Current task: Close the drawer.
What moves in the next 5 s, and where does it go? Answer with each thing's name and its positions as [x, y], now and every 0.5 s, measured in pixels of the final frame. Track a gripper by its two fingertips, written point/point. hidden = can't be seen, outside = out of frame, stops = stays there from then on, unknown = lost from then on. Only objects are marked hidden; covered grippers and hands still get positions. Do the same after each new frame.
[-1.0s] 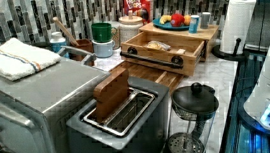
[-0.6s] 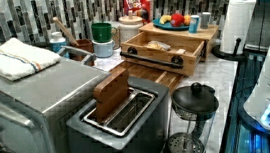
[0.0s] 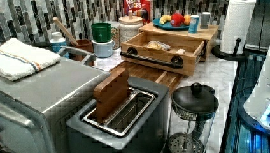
wooden drawer with black handle: [163, 52] [163, 52] [163, 52] [163, 52] [163, 52] [163, 51] [165, 50] [166, 49] [170, 45] [175, 41] [177, 39]
black robot gripper: outside [103, 10]/[127, 11] [114, 33]/[128, 34] [126, 52]/[128, 52] [130, 59]/[132, 59] [135, 61]/[137, 62] [139, 60]/[141, 61] [142, 60]/[144, 60] [148, 58]/[150, 58] [157, 52]/[159, 52] [159, 48]/[161, 48]

